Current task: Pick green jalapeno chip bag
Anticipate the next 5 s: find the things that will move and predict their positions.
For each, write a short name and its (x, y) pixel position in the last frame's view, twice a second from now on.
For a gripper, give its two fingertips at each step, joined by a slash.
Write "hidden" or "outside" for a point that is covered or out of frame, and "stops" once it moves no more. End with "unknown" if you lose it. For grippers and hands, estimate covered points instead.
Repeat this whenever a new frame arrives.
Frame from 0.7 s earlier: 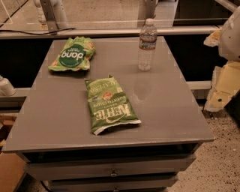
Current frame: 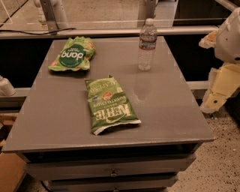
green jalapeno chip bag: (109, 104) (109, 104) (109, 104) (109, 104) (109, 104) (109, 104) (109, 104) (109, 104) (108, 102) (107, 100) (111, 97)
robot gripper with yellow fingers: (205, 110)/(201, 44) (183, 116)/(179, 53) (165, 121)/(163, 60) (148, 125)/(150, 65) (141, 127)/(146, 68) (136, 127)/(143, 69) (123, 121)/(135, 70) (111, 122)/(125, 74) (106, 119)/(119, 80) (103, 114)/(116, 86) (107, 108)/(118, 90)

